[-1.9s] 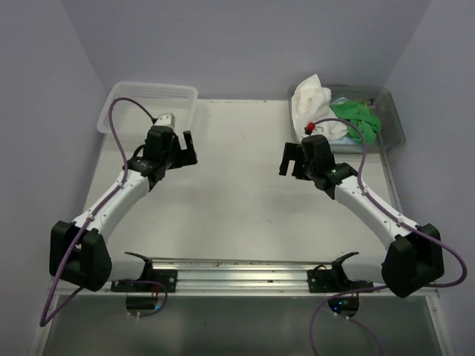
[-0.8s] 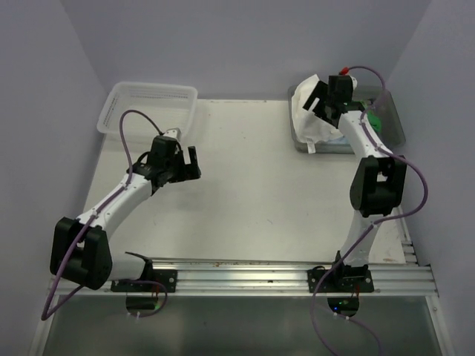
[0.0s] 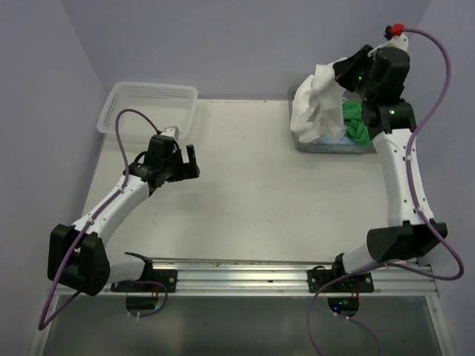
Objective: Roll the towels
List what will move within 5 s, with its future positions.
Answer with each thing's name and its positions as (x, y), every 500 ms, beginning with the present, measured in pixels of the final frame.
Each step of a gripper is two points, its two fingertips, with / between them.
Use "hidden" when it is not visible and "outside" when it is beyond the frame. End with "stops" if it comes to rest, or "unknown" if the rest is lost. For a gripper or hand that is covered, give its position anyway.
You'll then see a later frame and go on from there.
white towel: (317, 106) (294, 105) (272, 168) (268, 178) (269, 172) (266, 161) (284, 119) (291, 147) (276, 160) (272, 164) (272, 164)
robot's left gripper: (174, 175)/(198, 171) (165, 161)/(189, 154) (148, 155)/(170, 145) (202, 182)/(225, 180) (226, 202)/(227, 202) (218, 171)/(218, 171) (182, 116)/(182, 116) (185, 128)/(185, 128) (189, 159)/(206, 153) (201, 184)/(219, 179) (215, 175)/(222, 173)
robot's right gripper: (336, 65)/(336, 65) (288, 57)/(288, 57) (225, 165)/(241, 163) (297, 151)/(317, 157) (298, 164)/(317, 172) (306, 144)/(306, 144) (341, 87)/(341, 87) (338, 107)/(338, 107) (290, 153)/(310, 158) (285, 198)/(306, 201) (289, 202)/(297, 203)

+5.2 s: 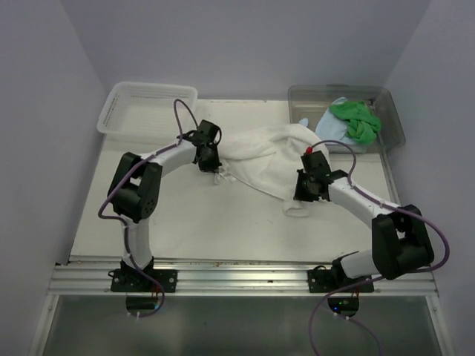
white towel: (272, 164) (259, 142) (252, 132) (258, 158) (263, 185) (263, 187) stops
robot's left gripper: (217, 171)/(217, 171) (190, 101)/(190, 101) (145, 111)/(145, 111) (140, 171)/(156, 158) (159, 214)/(169, 205) (163, 216)/(171, 206) (163, 213)/(171, 202) (164, 208)/(168, 201) (159, 203)/(159, 203) (143, 201)/(147, 196) (148, 208)/(159, 193)
robot's right gripper: (296, 197)/(296, 197) (333, 123)/(333, 123) (348, 138)/(348, 138) (314, 189)/(333, 196) (308, 184)/(326, 191) (306, 184)/(324, 190) (305, 184)/(322, 190) (304, 183)/(322, 190) (305, 189)/(324, 196) (306, 203)/(324, 211) (305, 201)/(323, 209)

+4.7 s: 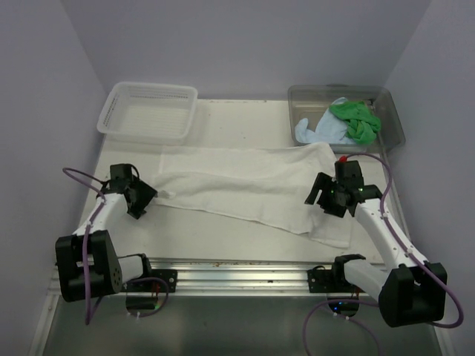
white towel: (260, 188) (260, 188) (260, 188) (260, 187) (255, 189) (242, 185) (245, 186) (246, 186) (246, 185) (242, 180) (238, 160)
robot's left gripper: (145, 210)/(155, 196) (148, 205)/(158, 191) (153, 197)/(153, 197) (143, 181)/(143, 181) (130, 176)/(130, 176) (112, 181)/(112, 181) (117, 183)/(117, 183) (119, 182)/(119, 182) (120, 182)/(120, 182) (121, 182)/(121, 182) (113, 141)/(113, 141)
robot's right gripper: (306, 202)/(324, 210) (305, 201)/(322, 209) (306, 200)/(323, 209) (313, 210)/(331, 222) (312, 223)/(326, 233) (296, 206)/(312, 211) (314, 209)/(332, 220) (313, 226)/(329, 243) (314, 229)/(321, 238) (325, 222)/(325, 222) (362, 146)/(362, 146)

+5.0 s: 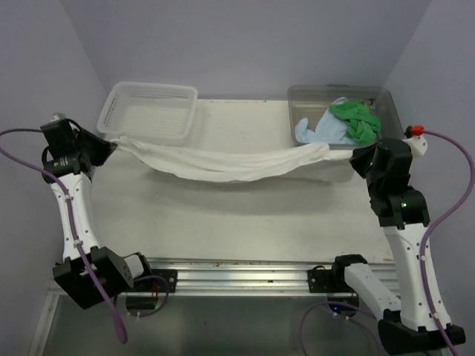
white towel: (237, 162) (246, 144) (256, 181) (251, 203) (243, 199) (239, 193) (238, 197) (239, 201) (239, 204) stops
robot's left gripper: (114, 145)/(114, 145) (90, 89)/(90, 89) (70, 89)/(70, 89) (102, 136)/(102, 136) (129, 149)/(129, 149) (128, 149)/(128, 149) (128, 180)/(128, 180) (128, 188)/(128, 188) (125, 195)/(125, 195) (125, 208)/(125, 208) (125, 214)/(125, 214)
robot's right gripper: (358, 151)/(358, 151) (429, 126)/(429, 126) outside (420, 163)/(420, 163) (347, 140)/(347, 141) (350, 142)/(350, 142) (354, 183)/(354, 183) (358, 194)/(358, 194) (361, 199)/(361, 199) (361, 205)/(362, 205) (363, 206)/(364, 206)

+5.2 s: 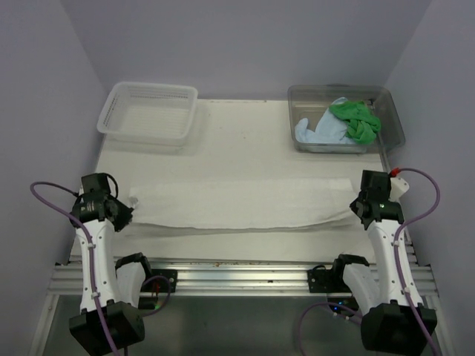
white towel: (241, 205) (241, 206) (241, 207) (241, 206) (241, 205) (241, 205) (241, 205) (241, 205) (238, 205) (229, 204) (227, 206)
robot's left gripper: (129, 220)/(129, 220) (122, 232)/(137, 214) (140, 192)/(149, 182) (143, 197)/(152, 189) (137, 184)/(145, 176) (139, 186)/(146, 179) (137, 181)/(145, 173) (128, 190)/(141, 178) (141, 210)/(154, 199) (132, 213)/(142, 201) (126, 210)/(136, 198)
robot's right gripper: (362, 209)/(362, 210) (351, 201)/(367, 215) (343, 189)/(350, 195) (334, 185)/(339, 188) (338, 184)/(342, 187) (340, 183)/(344, 186) (338, 187)/(342, 190) (332, 197)/(337, 200) (317, 206)/(322, 209) (302, 209)/(308, 211) (328, 203)/(340, 210)

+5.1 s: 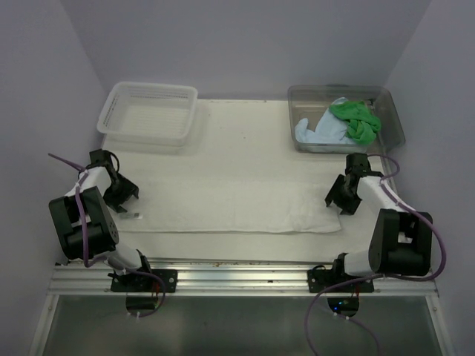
white towel: (226, 206) (226, 206) (240, 202) (256, 194) (248, 194) (238, 196) (229, 197) (225, 197) stops
robot's left gripper: (126, 210)/(136, 198) (127, 209)/(137, 197) (154, 204)/(165, 195) (180, 204)/(192, 196) (182, 203)/(194, 196) (163, 185)/(174, 177) (163, 201)/(168, 198) (166, 201)/(170, 198) (166, 200)/(170, 198) (145, 197)/(155, 189) (170, 190)/(182, 185)
robot's right gripper: (328, 205)/(340, 212) (330, 208)/(330, 208) (356, 199)/(357, 199) (337, 165)/(337, 165) (248, 167)/(249, 167) (239, 167)/(239, 167) (224, 172)/(224, 172) (192, 181)/(192, 181) (184, 187)/(184, 187) (193, 182)/(204, 180) (239, 181)/(246, 182)

